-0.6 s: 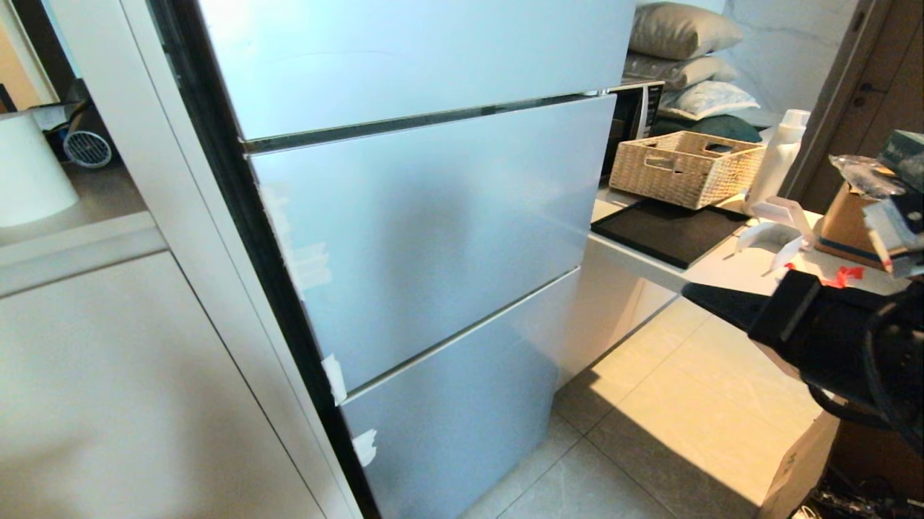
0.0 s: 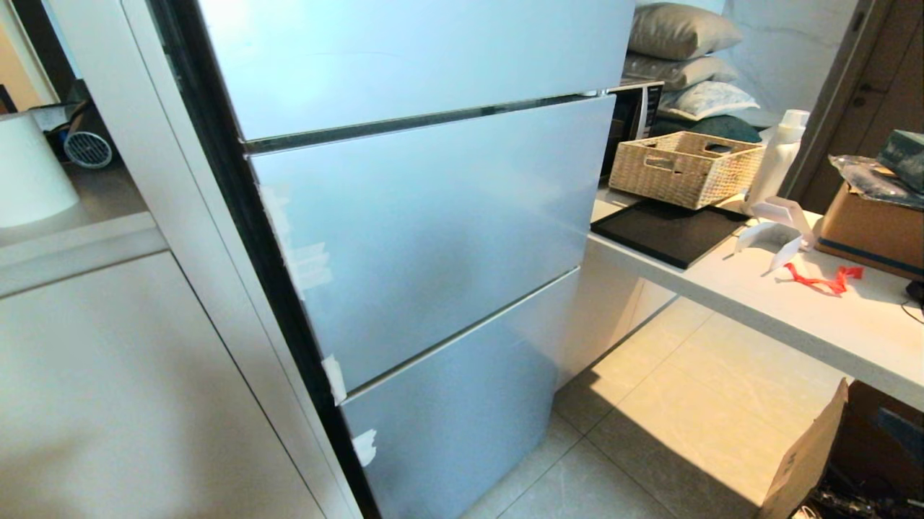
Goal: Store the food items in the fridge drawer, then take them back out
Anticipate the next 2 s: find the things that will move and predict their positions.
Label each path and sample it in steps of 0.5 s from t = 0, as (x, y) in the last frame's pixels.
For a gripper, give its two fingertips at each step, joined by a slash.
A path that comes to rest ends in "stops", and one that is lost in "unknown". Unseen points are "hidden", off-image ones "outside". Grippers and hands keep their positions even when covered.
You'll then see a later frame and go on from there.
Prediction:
robot's right gripper: (882, 409)/(883, 409) outside outside stops

